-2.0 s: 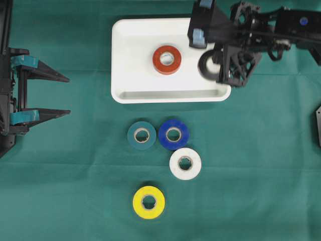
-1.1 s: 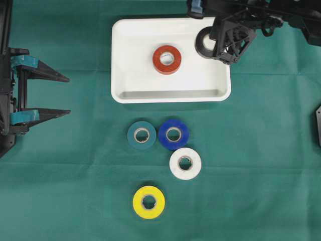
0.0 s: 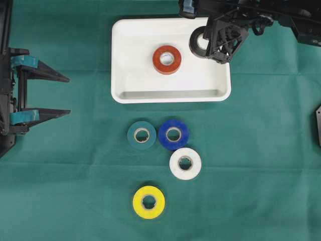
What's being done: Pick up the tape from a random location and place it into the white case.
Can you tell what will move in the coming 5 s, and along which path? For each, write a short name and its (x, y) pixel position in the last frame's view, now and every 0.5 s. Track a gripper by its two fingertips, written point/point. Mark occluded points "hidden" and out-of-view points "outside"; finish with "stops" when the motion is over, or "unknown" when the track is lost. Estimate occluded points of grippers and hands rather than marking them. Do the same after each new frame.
black tape roll: (205, 42) (205, 42) (203, 47) (198, 57) (200, 62) (200, 62) (200, 62) (200, 62) (200, 62) hidden hidden
robot's right gripper: (202, 34)/(206, 24) (202, 34)/(206, 24) (199, 39)/(203, 29) (194, 51)/(198, 42) (197, 56)/(200, 47) (197, 56)/(200, 47) (194, 62)/(204, 35) (195, 52)/(206, 23) (198, 44)/(210, 13) (186, 80)/(192, 47) (181, 109)/(183, 76)

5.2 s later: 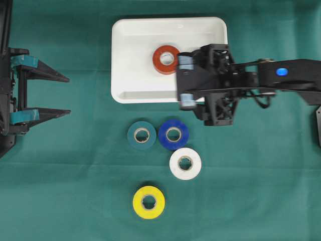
robot's left gripper: (68, 81)/(69, 114) (68, 80)/(68, 114) (68, 80)/(68, 113) (68, 80)/(68, 113) (68, 80)/(68, 114) (70, 108)/(63, 142) (71, 112)/(63, 146) (94, 111)/(88, 146) (146, 114)/(141, 149) (176, 110)/(173, 146) (178, 109)/(175, 144)
robot's right gripper: (187, 107)/(189, 73) (219, 106)/(221, 67) (248, 111)/(250, 72) (251, 118)/(252, 82) stops

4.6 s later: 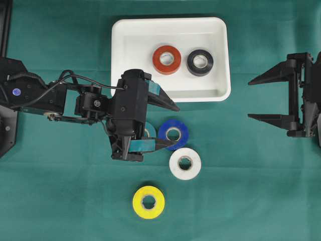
robot's left gripper: (178, 109)/(174, 145) (178, 109)/(175, 144) (178, 111)/(174, 145) (178, 115)/(174, 148) (179, 116)/(175, 149) (174, 121)/(163, 152) (179, 124)/(164, 153) (179, 124)/(164, 153) (179, 125)/(164, 154) (179, 128)/(164, 155) (177, 130)/(163, 156)

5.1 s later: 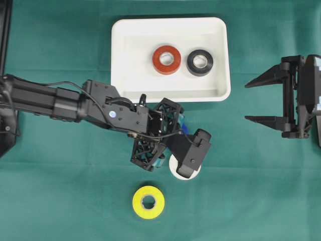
blue tape roll: (174, 135) (174, 135) (174, 134) (174, 133) (174, 133) (172, 129) (171, 125) (171, 123) (171, 123) (171, 124) (157, 126)
robot's left gripper: (177, 131)/(163, 156) (176, 134)/(163, 158) (174, 137)/(163, 156) (170, 144)/(166, 151) (171, 142)/(167, 149) (174, 139)/(170, 146) (169, 138)/(164, 146) (166, 138)/(161, 146) (166, 138)/(161, 146) (166, 138)/(161, 147) (153, 140)/(148, 148)

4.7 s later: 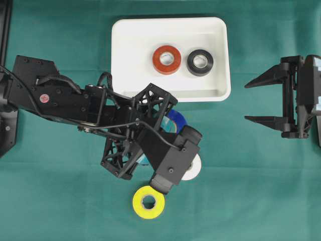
blue tape roll: (171, 125) (146, 126) (127, 123) (131, 92) (134, 57) (134, 47) (134, 47) (134, 47) (135, 53) (136, 57) (137, 61)
robot's left gripper: (166, 140)/(160, 148) (138, 142)/(133, 151) (125, 142)/(121, 151) (134, 101)/(132, 110) (137, 58)/(137, 66) (136, 50)/(136, 59) (136, 50)/(136, 59) (136, 51)/(136, 59) (138, 57)/(138, 65) (136, 64)/(137, 71) (138, 69)/(139, 75)

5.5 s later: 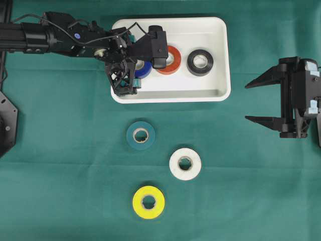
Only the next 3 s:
robot's left gripper: (136, 60)/(138, 85) (135, 48)/(138, 75) (129, 31)/(132, 61) (135, 69)/(133, 100) (127, 73)/(125, 105) (108, 69)/(107, 103) (92, 69)/(91, 103)
robot's right gripper: (247, 120)/(248, 85) (246, 120)/(247, 84) (246, 119)/(246, 84) (245, 118)/(246, 82) (245, 118)/(246, 82) (243, 115)/(244, 78) (241, 114)/(241, 76)

